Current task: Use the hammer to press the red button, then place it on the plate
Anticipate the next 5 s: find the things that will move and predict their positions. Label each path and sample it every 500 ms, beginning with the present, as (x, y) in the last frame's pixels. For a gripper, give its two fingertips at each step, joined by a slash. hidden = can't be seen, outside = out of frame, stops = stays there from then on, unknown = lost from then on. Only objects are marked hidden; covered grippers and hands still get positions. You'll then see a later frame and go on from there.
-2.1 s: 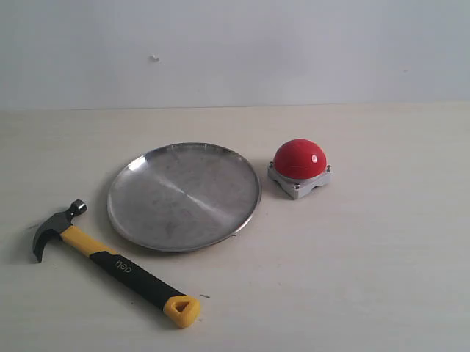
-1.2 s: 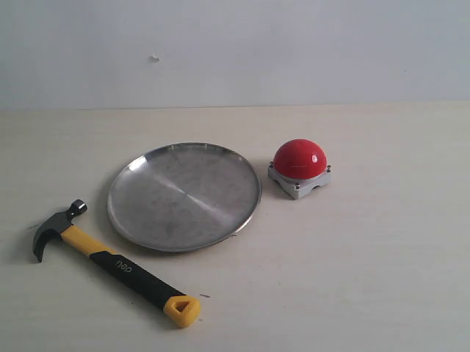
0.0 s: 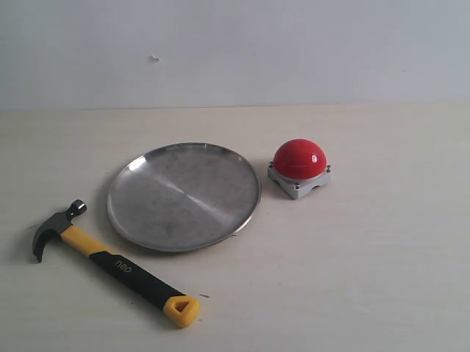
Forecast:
black and yellow claw hammer: (112, 263) (112, 263) (112, 263) (112, 263) (112, 263) (112, 262) (87, 259) (73, 223) (82, 159) (165, 106) (241, 132)
robot's left gripper: outside outside outside (70, 180)/(66, 193) (99, 217)/(74, 253) (102, 240)/(77, 275) (88, 246)/(75, 263) (59, 205)/(43, 222) (69, 141)/(54, 160) (138, 36)/(118, 57) (238, 34)/(206, 52)

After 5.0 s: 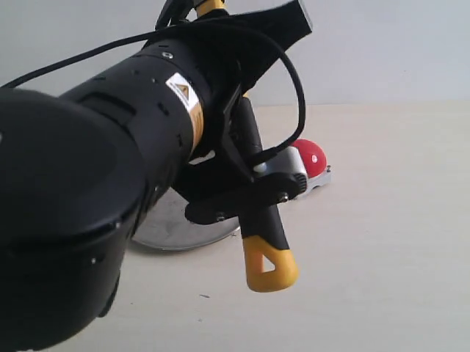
black and yellow claw hammer: (241, 132) (210, 121) (188, 109) (152, 91) (168, 82) (149, 60) (167, 70) (172, 85) (178, 114) (183, 137) (188, 141)
robot's left gripper: (238, 34)/(206, 52) (208, 30)/(178, 45) (196, 31)/(168, 44) (159, 23)/(134, 36) (185, 26)/(159, 34) outside (172, 4)/(147, 15) (171, 24)/(147, 36) (185, 64)/(162, 73) (190, 90)/(168, 98) (196, 94)/(175, 102)
robot's right gripper: outside outside (368, 96)/(369, 96) (283, 94)/(285, 95) (226, 79)/(240, 91) (181, 72)/(196, 83) (178, 60)/(194, 71) (181, 73)/(198, 82) (187, 112)/(204, 118) (186, 140)/(206, 146) (176, 144)/(195, 155)

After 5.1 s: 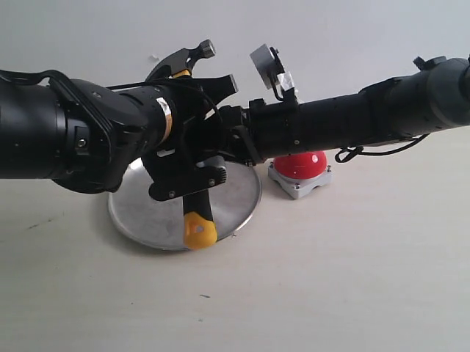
black and yellow claw hammer: (189, 142) (191, 142) (194, 142) (195, 142) (198, 148) (192, 164) (216, 124) (246, 70) (248, 53) (242, 56) (229, 66)
robot's left gripper: (198, 95)/(176, 103) (200, 95)/(178, 104) (202, 97)/(181, 105) (202, 96)/(181, 105) (204, 89)/(175, 106) (177, 39)/(143, 74) outside (154, 63)/(198, 72) (147, 67)/(158, 49) (171, 103)/(181, 86) (195, 66)/(204, 46)
robot's right gripper: (176, 143)/(194, 154) (175, 146)/(192, 159) (178, 150)/(186, 157) (179, 152)/(187, 158) (179, 154)/(187, 160) (183, 160)/(191, 165) (215, 136)/(223, 141) (234, 68)/(244, 73) (237, 51)/(247, 56) (232, 50)/(242, 56) (217, 67)/(228, 74)

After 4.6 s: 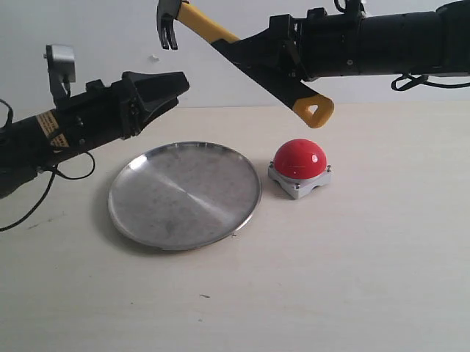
black and yellow claw hammer: (241, 56) (226, 68) (223, 67) (219, 64) (220, 55) (220, 49) (218, 53) (220, 53) (204, 64) (176, 83) (157, 92)
robot's left gripper: (178, 95)/(188, 78) (192, 63)/(201, 42) (204, 60)/(211, 43) (203, 55)/(209, 39) (201, 49)/(208, 31) (204, 36)/(208, 17) (202, 29)/(205, 9) (217, 37)/(222, 12) (217, 34)/(222, 16) (182, 56)/(185, 50) (173, 69)/(176, 66)
robot's right gripper: (231, 53)/(240, 60) (217, 67)/(227, 74) (211, 65)/(220, 73) (211, 62)/(220, 71) (211, 57)/(219, 67) (211, 46)/(220, 58) (210, 51)/(218, 62) (210, 55)/(219, 66) (210, 54)/(219, 65) (215, 48)/(237, 65) (267, 88)/(299, 83)

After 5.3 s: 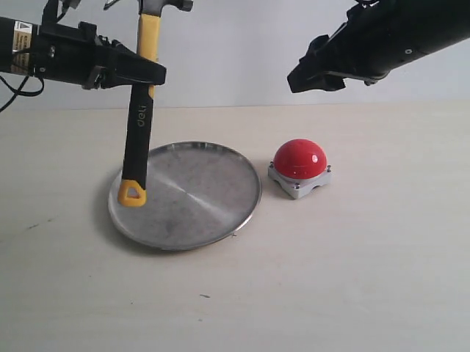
black and yellow claw hammer: (142, 95) (154, 97) (195, 127) (240, 154) (246, 172) (245, 173) (257, 178) (251, 178) (252, 170) (263, 159) (251, 157)
robot's left gripper: (160, 74)/(165, 73) (174, 74)/(179, 74) (217, 115)/(227, 122) (252, 142)/(262, 150) (259, 155)/(270, 160) (259, 155)/(270, 160) (273, 161)/(285, 167) (277, 154)/(289, 160) (275, 160)/(287, 166) (277, 150)/(289, 155) (271, 151)/(282, 156)
robot's right gripper: (290, 87)/(320, 79) (313, 93)/(345, 82) (395, 45)/(414, 41) outside outside stops

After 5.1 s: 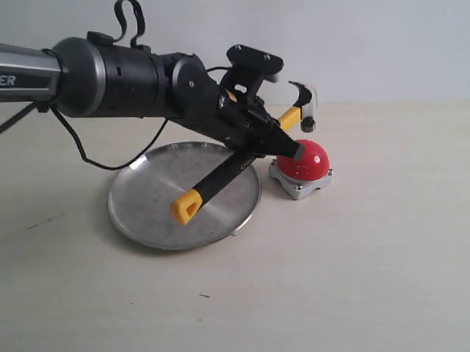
black and yellow claw hammer: (248, 156) (250, 164) (216, 158) (182, 152) (176, 148) (178, 144) (178, 152) (177, 164) (176, 175) (174, 181) (177, 185)
robot's left gripper: (271, 139)/(283, 144) (273, 151)/(284, 157) (243, 78)/(256, 82) (199, 125)/(211, 127) (188, 140)/(200, 138) (198, 111)/(204, 107) (216, 122)/(220, 117) (208, 151)/(212, 145) (200, 156)/(205, 151) (192, 164)/(198, 159) (196, 168)/(202, 164)

